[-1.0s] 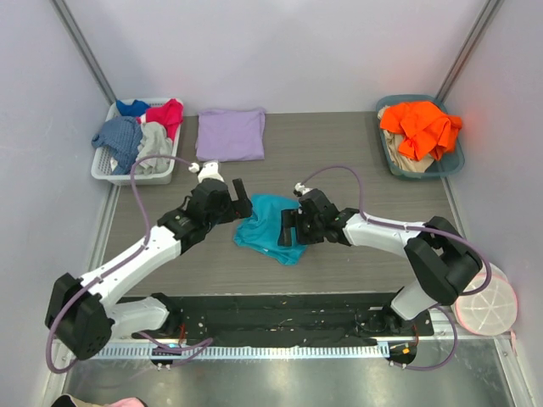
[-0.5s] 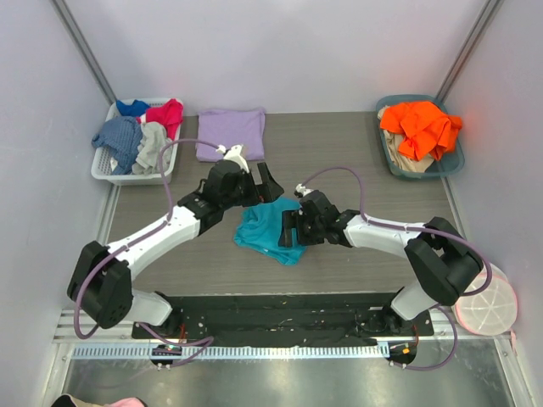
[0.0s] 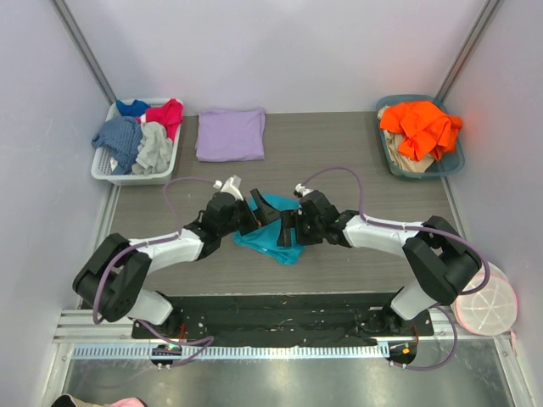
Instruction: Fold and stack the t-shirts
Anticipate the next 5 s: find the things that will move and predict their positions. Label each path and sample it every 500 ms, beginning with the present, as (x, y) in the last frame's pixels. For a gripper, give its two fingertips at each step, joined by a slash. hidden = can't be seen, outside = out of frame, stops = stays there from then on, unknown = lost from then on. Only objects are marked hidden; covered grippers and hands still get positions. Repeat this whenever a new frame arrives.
teal t-shirt: (272, 227) (272, 227) (271, 226) (271, 226) (271, 227) (275, 229) (278, 230) (289, 231) (295, 234) (299, 215) (315, 183)
robot's left gripper: (263, 222)/(281, 213) (269, 221)/(284, 211) (247, 217)/(265, 207) (234, 233)/(254, 222) (225, 220)/(249, 211) (233, 227)/(257, 220) (247, 221)/(269, 217) (261, 225)/(273, 223) (272, 229)/(272, 229) (282, 199)/(283, 199) (299, 174)/(299, 174)
robot's right gripper: (278, 243)/(299, 241) (278, 243)/(299, 241) (278, 243)/(298, 241) (278, 242)/(298, 240) (279, 243)/(299, 241) (280, 232)/(302, 229) (284, 234)/(306, 231) (288, 237)/(310, 234) (292, 239)/(314, 237) (307, 238)/(330, 237) (312, 246)/(336, 246)

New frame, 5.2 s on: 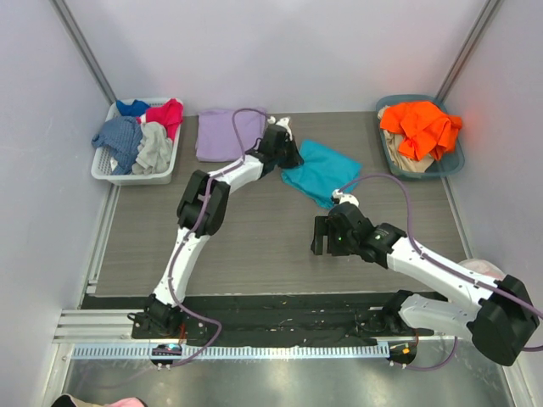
teal t-shirt: (321, 172) (302, 145) (291, 133) (284, 127) (266, 124) (251, 123) (242, 123) (235, 125) (230, 127) stops
robot's left gripper: (302, 162)/(302, 162) (282, 140)/(282, 140) (272, 128)/(273, 128) (271, 117)/(272, 117) (254, 108)/(255, 108) (235, 112)/(235, 112) (222, 116)/(223, 116) (212, 123)/(212, 122) (205, 125)/(206, 125) (195, 128)/(218, 120) (213, 119)/(242, 111)
robot's right gripper: (312, 247)/(336, 247) (313, 255)/(337, 255) (312, 260)/(336, 260) (312, 261)/(335, 261) (309, 259)/(332, 261) (307, 259)/(329, 260) (304, 257)/(326, 259) (302, 256)/(324, 257) (300, 254)/(322, 256) (301, 254)/(322, 256) (304, 239)/(328, 238)

